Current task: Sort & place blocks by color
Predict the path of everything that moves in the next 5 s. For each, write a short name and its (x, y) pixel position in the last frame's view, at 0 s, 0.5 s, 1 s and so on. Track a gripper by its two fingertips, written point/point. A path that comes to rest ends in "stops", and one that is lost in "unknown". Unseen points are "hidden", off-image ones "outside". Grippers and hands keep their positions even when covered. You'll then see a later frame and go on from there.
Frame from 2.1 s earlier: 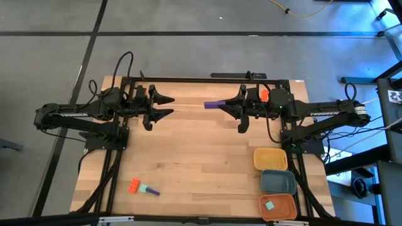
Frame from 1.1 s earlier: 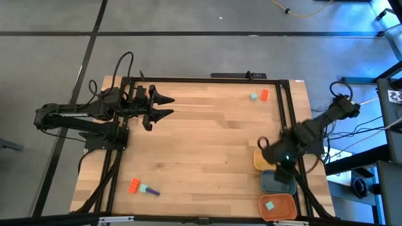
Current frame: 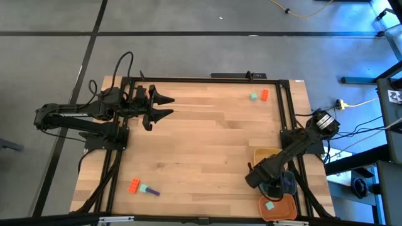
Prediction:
robot's left gripper: (175, 100)/(174, 110) (175, 101)/(174, 110) (175, 101)/(174, 111) (175, 101)/(174, 110) (175, 101)/(174, 111) (175, 101)/(174, 110) (175, 101)/(174, 111) (174, 99)/(174, 109) (175, 99)/(174, 110) (174, 99)/(174, 109) (159, 120)/(158, 129)
robot's right gripper: (283, 182)/(283, 179) (282, 182)/(282, 180) (282, 183)/(282, 179) (283, 185)/(283, 179) (283, 188)/(283, 178) (269, 180)/(266, 170) (215, 136)/(214, 127) (214, 117)/(212, 106) stops

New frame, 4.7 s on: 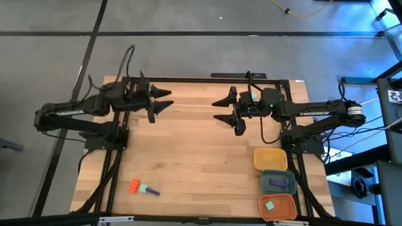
robot's left gripper: (172, 93)/(174, 102) (148, 138)/(146, 148) (149, 174)/(145, 184) (156, 186)/(153, 197) (157, 185)/(154, 196) (156, 185)/(153, 196) (154, 185)/(151, 196) (155, 185)/(151, 196) (154, 186)/(152, 194) (154, 188)/(152, 192) (154, 188)/(153, 191)

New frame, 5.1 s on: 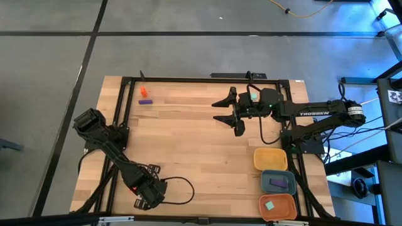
purple rectangular block: hidden (156, 187) (164, 169) (174, 150) (188, 118) (196, 108) (199, 109) (199, 109) (199, 109) (198, 110) (207, 109)
robot's left gripper: (153, 189)/(153, 191) (154, 184)/(153, 186) (163, 163)/(162, 166) (176, 141)/(176, 144) (185, 108)/(185, 111) (196, 107)/(196, 110) (196, 108)/(196, 111) (196, 109)/(196, 111) (196, 109)/(196, 111) (196, 104)/(196, 112) (185, 101)/(185, 111)
robot's right gripper: (213, 117)/(212, 105) (213, 117)/(212, 105) (213, 117)/(212, 105) (213, 117)/(212, 105) (213, 117)/(212, 105) (213, 116)/(212, 105) (209, 113)/(210, 102) (203, 112)/(203, 102) (203, 111)/(203, 109) (203, 112)/(203, 109) (213, 110)/(213, 108)

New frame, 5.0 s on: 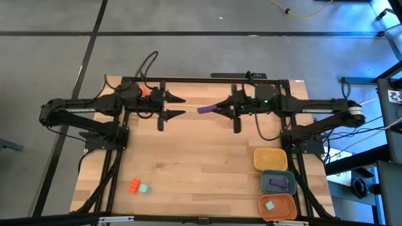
purple rectangular block: (207, 109) (238, 109) (245, 105) (264, 156) hidden hidden hidden (278, 180) stops
robot's left gripper: (185, 101)/(185, 111) (172, 100)/(173, 109) stops
robot's right gripper: (213, 110)/(213, 108) (244, 111)/(244, 108) (249, 108)/(249, 105) (267, 157)/(267, 155) (287, 183)/(288, 180) (284, 179)/(284, 176) (280, 178)/(280, 176) (279, 179)/(279, 176) stops

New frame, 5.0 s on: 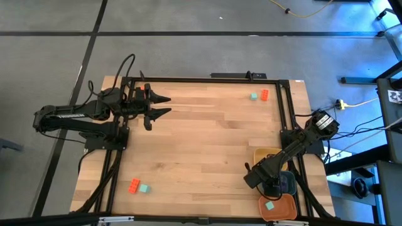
robot's right gripper: (277, 181)/(277, 178) (276, 182)/(276, 178) (276, 182)/(276, 178) (276, 182)/(277, 177) (277, 185)/(277, 176) (277, 186)/(277, 176) (271, 171)/(271, 161) (257, 165)/(256, 154) (230, 118)/(231, 107) (222, 109)/(222, 99) (222, 109)/(222, 99)

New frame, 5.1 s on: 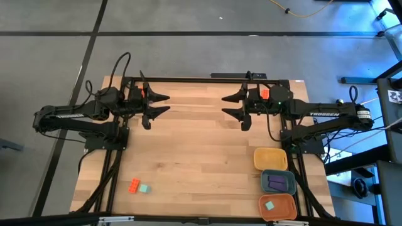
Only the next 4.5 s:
robot's left gripper: (170, 98)/(170, 107) (161, 78)/(166, 84) (139, 76)/(147, 76) (136, 85)/(143, 84) (137, 90)/(144, 89) (135, 94)/(142, 93) (137, 92)/(145, 91) (136, 91)/(143, 89) (134, 90)/(141, 88) (138, 87)/(146, 87)

